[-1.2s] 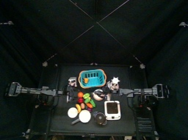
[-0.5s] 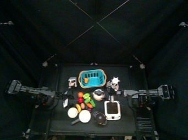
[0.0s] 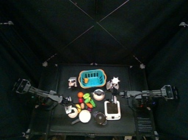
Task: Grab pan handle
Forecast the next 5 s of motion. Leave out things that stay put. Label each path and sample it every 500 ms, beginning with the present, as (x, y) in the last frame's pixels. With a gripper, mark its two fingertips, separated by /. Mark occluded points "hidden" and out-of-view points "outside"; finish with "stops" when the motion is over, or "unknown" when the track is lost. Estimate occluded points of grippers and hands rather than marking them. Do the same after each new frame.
white frying pan with gray handle: (83, 117) (83, 117) (83, 117) (83, 117) (83, 117) (83, 117) (85, 116) (85, 116) (84, 115) (84, 114) (83, 113)
robot's left gripper: (75, 106)/(75, 112) (75, 110)/(75, 117) (76, 115)/(77, 122) (76, 116)/(77, 124) (76, 117)/(77, 125) (76, 117)/(77, 123) (77, 116)/(78, 121) (78, 114)/(78, 120) (78, 114)/(78, 119) (79, 112)/(79, 118) (80, 110)/(81, 116)
robot's right gripper: (104, 100)/(105, 93) (106, 101)/(106, 94) (108, 101)/(108, 94) (109, 101)/(109, 94) (109, 100)/(109, 94) stops

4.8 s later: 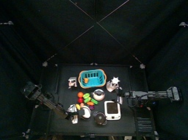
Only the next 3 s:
robot's left gripper: (79, 111)/(80, 117) (79, 110)/(80, 116) (76, 113)/(77, 120) (76, 112)/(77, 120) (79, 113)/(79, 119) stops

